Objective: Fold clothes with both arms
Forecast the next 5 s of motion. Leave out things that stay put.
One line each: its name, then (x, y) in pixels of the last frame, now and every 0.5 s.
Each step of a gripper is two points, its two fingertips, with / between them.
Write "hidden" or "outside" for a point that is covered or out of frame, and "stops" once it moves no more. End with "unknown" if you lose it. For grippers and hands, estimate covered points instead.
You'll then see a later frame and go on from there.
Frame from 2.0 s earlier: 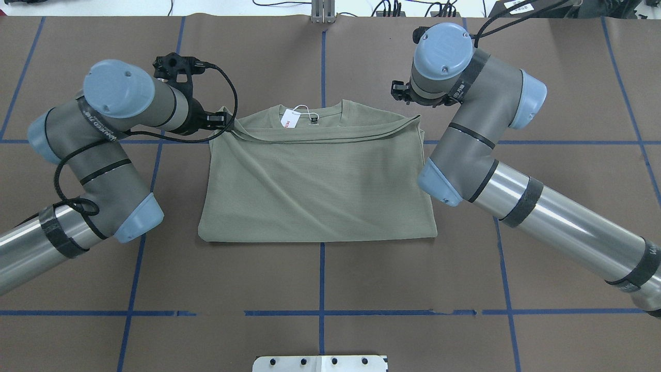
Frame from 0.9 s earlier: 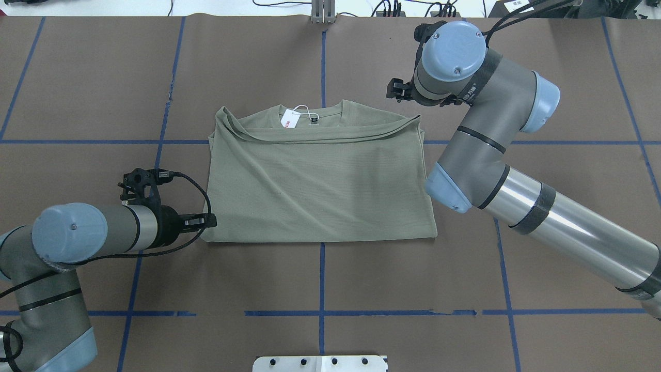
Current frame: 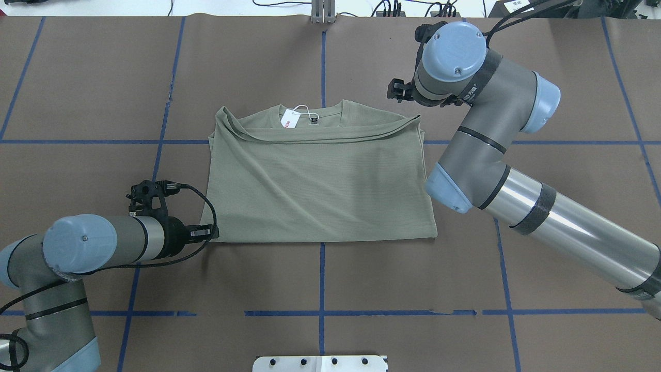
olive green T-shirt: (318, 176) (318, 176) (300, 174) (271, 163) (253, 142) (244, 134) stops
robot's left gripper: (201, 234)/(219, 232) (206, 234)/(207, 234) (174, 201)/(174, 201) (149, 119)/(150, 119) (154, 61)/(155, 62) (153, 49)/(164, 51) (146, 56)/(180, 65) stops
robot's right gripper: (401, 99)/(440, 103) (401, 99)/(440, 103) (401, 99)/(440, 103) (400, 100)/(439, 104) (396, 103)/(434, 107) (374, 109)/(412, 117) (320, 111)/(351, 122) (311, 134)/(336, 141) (312, 142)/(334, 147) (313, 144)/(328, 148) (319, 145)/(319, 145)

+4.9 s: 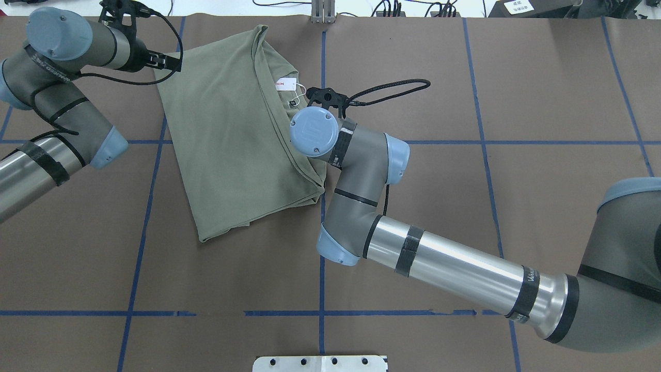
olive green T-shirt: (240, 131) (240, 131) (240, 131) (240, 131) (240, 131) (242, 132) (258, 142) (285, 164) (300, 177) stops
robot's right gripper: (320, 145)/(320, 145) (318, 144)/(319, 144) (314, 143)/(327, 146) (316, 144)/(328, 147) (322, 145)/(322, 145) (321, 144)/(321, 144) (339, 154)/(339, 154) (368, 207)/(368, 207) (374, 230)/(385, 231) (341, 240)/(380, 237) (326, 250)/(363, 242)

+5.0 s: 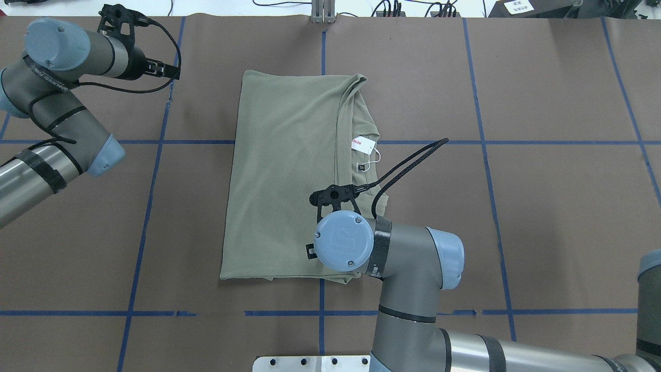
robot's left gripper: (144, 66)/(177, 75) (144, 67)/(178, 75) (144, 67)/(178, 75) (146, 67)/(179, 76) (149, 69)/(182, 76) (172, 115)/(204, 114) (199, 214)/(230, 204) (221, 273)/(249, 258) (238, 283)/(262, 268) (246, 282)/(265, 269) (257, 275)/(259, 275)
robot's right gripper: (326, 250)/(363, 242) (344, 248)/(354, 245) (358, 246)/(358, 246) (392, 251)/(392, 251) (378, 247)/(399, 244) (354, 229)/(394, 232) (362, 219)/(399, 232) (369, 217)/(405, 231) stops

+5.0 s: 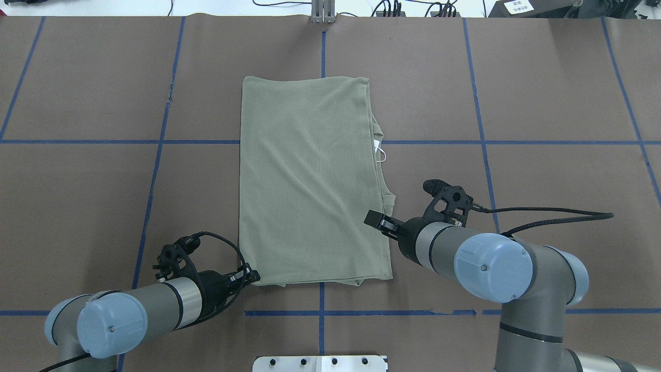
olive green T-shirt: (313, 182) (313, 182) (313, 182) (313, 182) (313, 182) (314, 183) (316, 218) (318, 224) (316, 199) (317, 192) (317, 191)
robot's left gripper: (257, 275)/(259, 275) (259, 275)/(260, 274) (259, 275)/(260, 274) (258, 275)/(260, 274) (258, 275)/(259, 274) (259, 275)/(260, 274) (248, 288)/(249, 288) (266, 288)/(267, 287) (266, 206)/(267, 206) (253, 157)/(255, 156) (257, 150)/(258, 149)
robot's right gripper: (370, 220)/(402, 235) (355, 243)/(386, 262) (352, 250)/(382, 269) (347, 250)/(373, 267) (350, 252)/(359, 258) (355, 253)/(357, 255) (361, 279)/(364, 281) (371, 264)/(374, 265) (360, 200)/(363, 202) (352, 174)/(355, 175) (350, 162)/(353, 164)

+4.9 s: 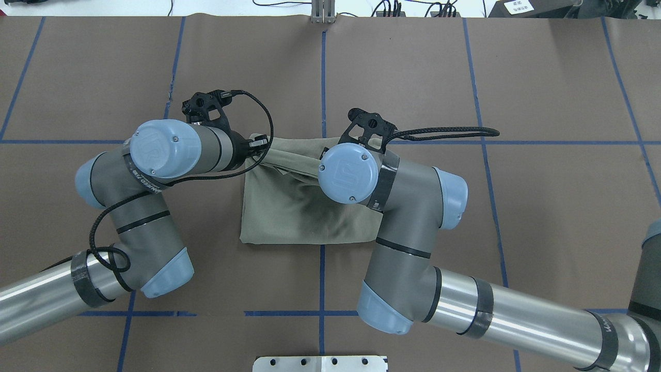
robot's left gripper: (256, 151)/(257, 150) (258, 149)/(259, 149) (258, 149)/(260, 148) (234, 135)/(264, 131) (224, 128)/(259, 125) (223, 128)/(259, 125) (222, 129)/(257, 126) (221, 132)/(256, 129) stops
robot's right gripper: (352, 165)/(354, 166) (346, 155)/(349, 156) (350, 150)/(354, 152) (332, 142)/(363, 153) (313, 174)/(350, 183) (323, 176)/(360, 181) (361, 121)/(396, 125) (372, 94)/(407, 96) (341, 114)/(374, 119) (332, 132)/(358, 136) (330, 129)/(351, 133)

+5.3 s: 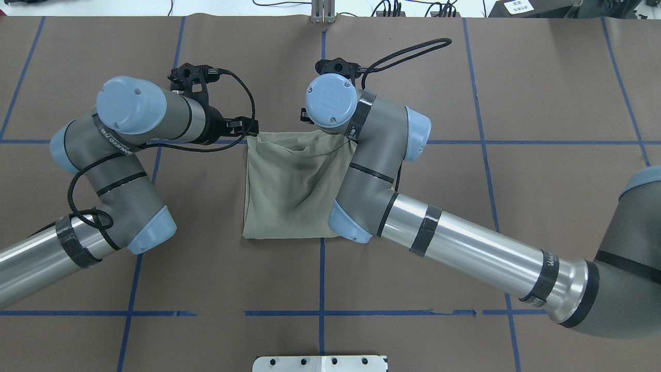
robot's left gripper: (219, 135)/(255, 132) (219, 135)/(255, 132) (219, 135)/(255, 132) (219, 135)/(255, 132) (219, 135)/(255, 132) (219, 135)/(255, 132) (224, 138)/(259, 132) (248, 133)/(274, 120) (260, 134)/(275, 127) (264, 136)/(270, 133) (260, 133)/(261, 132)
robot's right gripper: (324, 122)/(346, 125) (328, 120)/(350, 121) (337, 125)/(357, 126) (342, 128)/(345, 128) (353, 121)/(354, 121) (373, 119)/(373, 119) (359, 107)/(381, 108) (358, 93)/(395, 94) stops

